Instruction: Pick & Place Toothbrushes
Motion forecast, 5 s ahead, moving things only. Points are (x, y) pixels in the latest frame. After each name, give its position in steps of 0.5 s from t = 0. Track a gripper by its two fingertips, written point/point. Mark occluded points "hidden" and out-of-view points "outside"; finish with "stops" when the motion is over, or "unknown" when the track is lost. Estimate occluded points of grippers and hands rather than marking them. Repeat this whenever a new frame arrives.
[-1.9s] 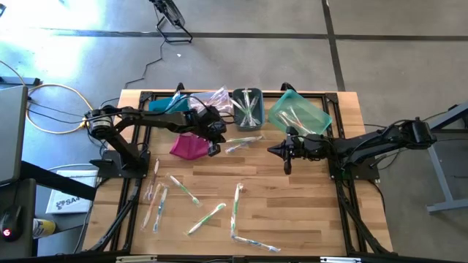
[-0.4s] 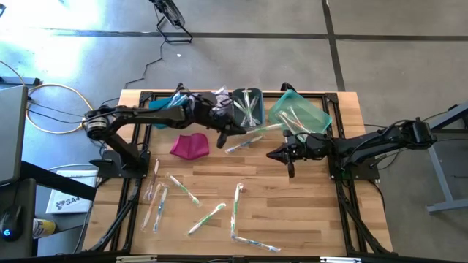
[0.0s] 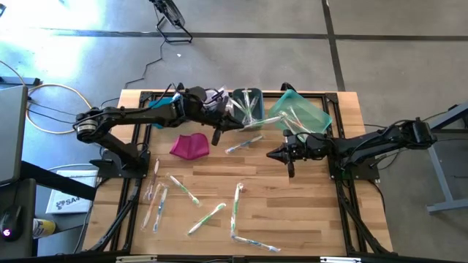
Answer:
wrapped green toothbrush: (263, 122) (257, 128) (251, 129) (239, 117) (234, 120) stops
robot's left gripper: (244, 126)/(244, 126) (242, 139)/(242, 139) (235, 135)/(235, 135) (223, 124)/(223, 124) (219, 131)/(219, 131) (216, 128)/(216, 128) (216, 130)/(216, 130) stops
robot's right gripper: (267, 155)/(267, 155) (266, 155)/(266, 155) (266, 154)/(266, 154) (266, 143)/(266, 143) (261, 143)/(261, 143) (251, 139)/(251, 139) (248, 137)/(248, 135) (242, 135)/(245, 125) (228, 133)/(231, 124) (225, 131)/(228, 121) (226, 127)/(228, 123)

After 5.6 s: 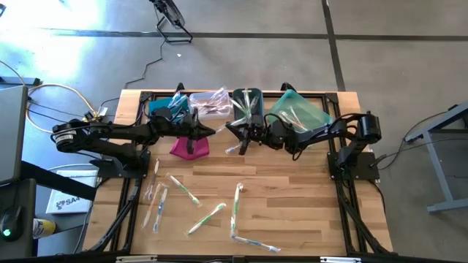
wrapped green toothbrush: (233, 123) (233, 123) (233, 123) (233, 123) (233, 123) (233, 123) (231, 124) (230, 124) (237, 121) (247, 116) (250, 117)
robot's left gripper: (216, 132)/(216, 132) (216, 132)/(216, 132) (216, 130)/(216, 135) (216, 129)/(216, 136) (216, 130)/(216, 136) (216, 130)/(216, 137) (210, 124)/(210, 130) (202, 127)/(202, 134) (198, 127)/(198, 134) stops
robot's right gripper: (227, 125)/(227, 124) (227, 125)/(227, 124) (227, 126)/(227, 125) (227, 126)/(227, 125) (227, 126)/(227, 125) (227, 126)/(227, 125) (227, 125)/(228, 124) (228, 123)/(229, 123) (236, 120)/(237, 119) (245, 110)/(245, 110) (251, 103)/(251, 102)

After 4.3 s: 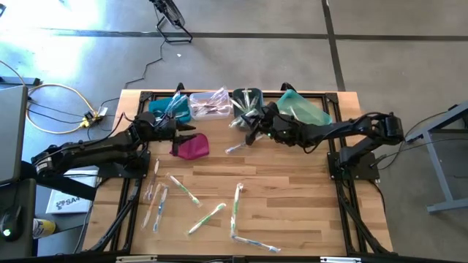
wrapped green toothbrush: (246, 116) (249, 117) (252, 117) (254, 118) stops
robot's right gripper: (242, 115)/(243, 114) (247, 104)/(248, 104) (252, 105)/(252, 104) (249, 107)/(250, 107) (250, 106)/(252, 105) (250, 105)/(256, 101) (248, 99)/(254, 95) (243, 106)/(248, 101) (232, 123)/(234, 119) (230, 132)/(231, 130) (231, 134)/(231, 132)

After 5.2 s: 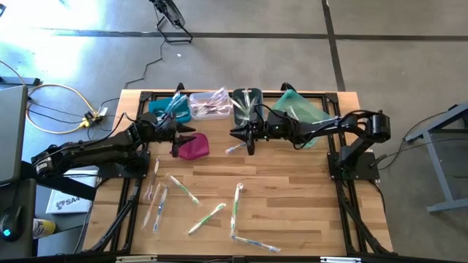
robot's right gripper: (231, 134)/(231, 132) (230, 136)/(230, 134) (232, 133)/(232, 133) (233, 135)/(233, 134) (233, 136)/(233, 135) (234, 137)/(234, 137) (238, 138)/(238, 137) (236, 140)/(236, 140) (232, 138)/(232, 138) (232, 143)/(232, 143) (235, 146)/(235, 146)

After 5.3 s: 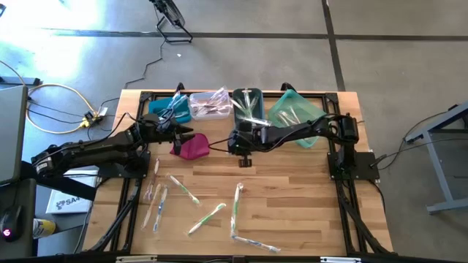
wrapped blue toothbrush: hidden hidden hidden hidden (249, 153) (249, 148) (249, 139) (246, 133) (241, 131) (235, 131) (234, 132)
robot's left gripper: (194, 131)/(195, 136) (194, 131)/(195, 136) (193, 131)/(195, 136) (193, 131)/(195, 136) (193, 131)/(195, 136) (193, 131)/(195, 136) (193, 131)/(195, 136) (195, 123)/(197, 129) (198, 121)/(199, 128) (207, 127)/(207, 135) (221, 125)/(221, 132)
robot's right gripper: (236, 147)/(236, 144) (235, 153)/(235, 145) (233, 153)/(233, 146) (233, 156)/(232, 151) (233, 156)/(233, 155) (232, 154)/(232, 154) (237, 134)/(237, 134) (234, 124)/(234, 124) (226, 125)/(226, 125) (222, 123)/(222, 123) (222, 125)/(222, 124)

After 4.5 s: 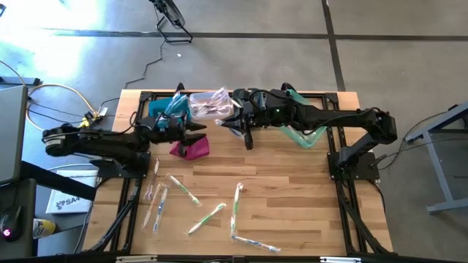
wrapped blue toothbrush: (235, 131) (234, 132) (228, 134) (223, 134) (219, 133) stops
robot's left gripper: (207, 127)/(207, 135) (221, 125)/(221, 132) (226, 127)/(225, 135) (226, 129)/(225, 136) (227, 133)/(225, 140) (227, 132)/(225, 140) (226, 134)/(226, 137) stops
robot's right gripper: (222, 123)/(222, 123) (222, 125)/(222, 124) (218, 127)/(218, 127) (212, 126)/(212, 125) (209, 122)/(209, 122) (209, 123)/(209, 122) (209, 123)/(209, 122) (209, 124)/(209, 123) (209, 126)/(209, 119) (221, 127)/(222, 113) (250, 127)/(252, 116)

